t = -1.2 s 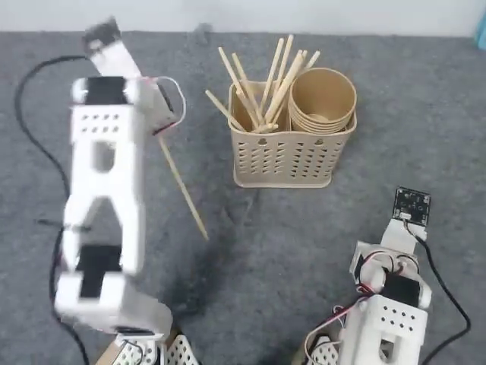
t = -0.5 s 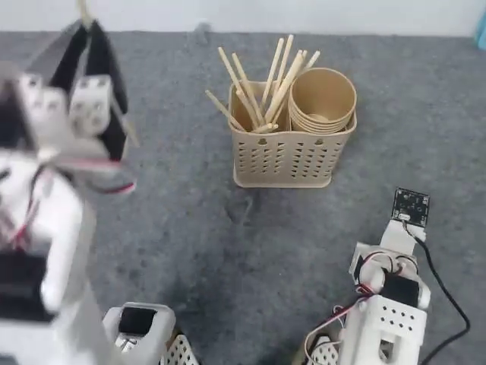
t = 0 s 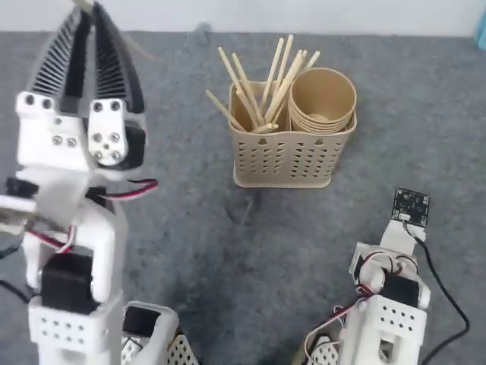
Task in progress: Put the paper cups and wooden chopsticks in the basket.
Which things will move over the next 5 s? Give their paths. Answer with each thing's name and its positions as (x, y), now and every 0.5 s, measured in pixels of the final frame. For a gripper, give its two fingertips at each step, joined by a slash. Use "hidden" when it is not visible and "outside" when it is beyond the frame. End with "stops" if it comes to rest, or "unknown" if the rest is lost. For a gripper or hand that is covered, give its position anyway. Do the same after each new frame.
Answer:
wooden chopstick: (115, 30) (210, 50) (244, 89) (252, 109) stops
left gripper: (82, 5)/(95, 2) (179, 4)/(191, 2) (219, 32)/(240, 33) (198, 66)/(237, 70) (147, 127)/(187, 125) (133, 171)/(154, 168) (141, 192)/(147, 191) (143, 209)/(149, 209) (145, 227)/(151, 227) (143, 232)/(149, 232) (138, 233)/(145, 233)
right gripper: (369, 264)/(375, 265) (369, 264)/(375, 265) (369, 264)/(375, 265) (369, 264)/(375, 265) (371, 258)/(377, 259) (365, 241)/(371, 241) (356, 231)/(362, 231) (349, 241)/(355, 241) (342, 251)/(348, 250) stops

